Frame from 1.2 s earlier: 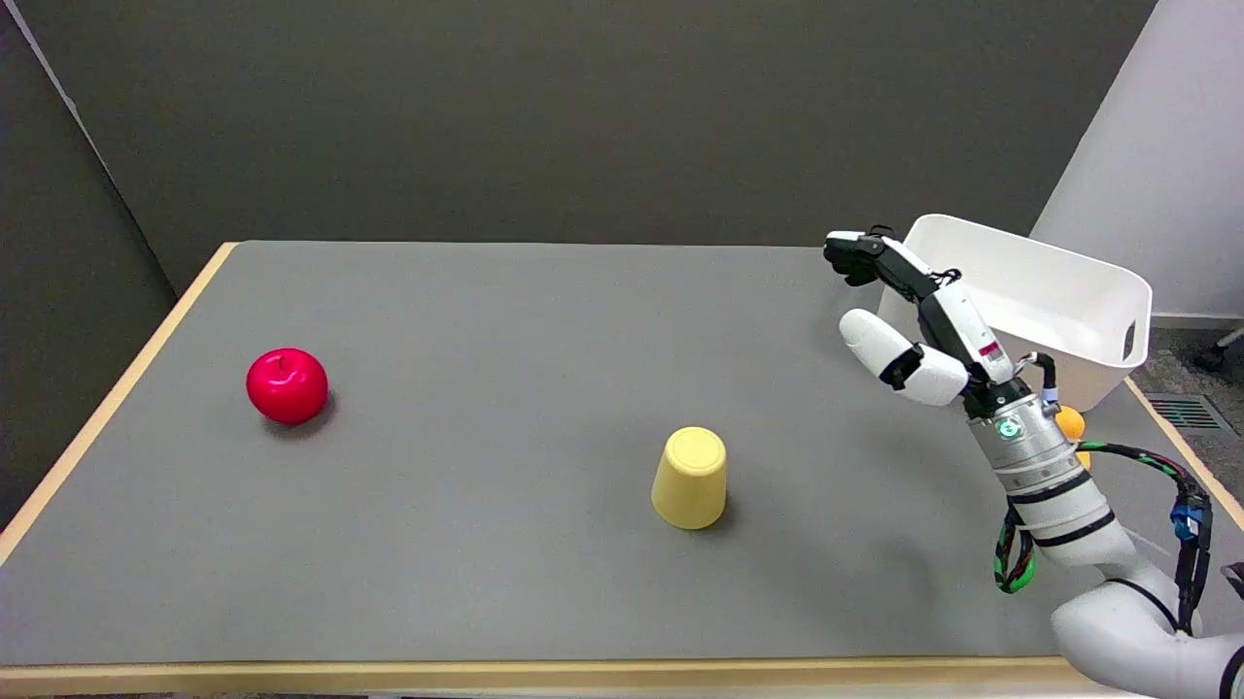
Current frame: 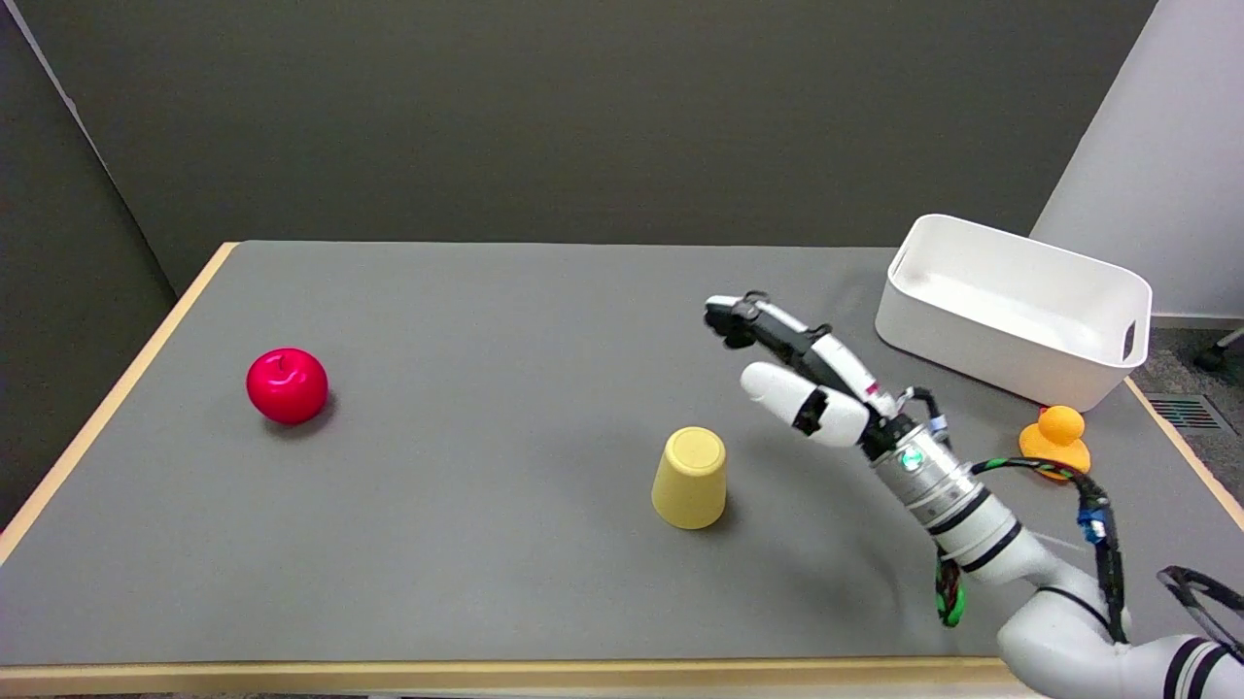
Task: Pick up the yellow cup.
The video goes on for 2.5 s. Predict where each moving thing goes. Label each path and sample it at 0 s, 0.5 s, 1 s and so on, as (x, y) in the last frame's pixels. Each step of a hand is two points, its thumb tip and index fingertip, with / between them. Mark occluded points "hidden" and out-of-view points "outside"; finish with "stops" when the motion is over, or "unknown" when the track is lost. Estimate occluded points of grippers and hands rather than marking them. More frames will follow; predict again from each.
robot hand: (748, 375)/(707, 309) (702, 419)/(664, 363) (677, 442)/(645, 392) (662, 470)/(643, 391) (654, 490)/(646, 379) (656, 492)/(638, 414)

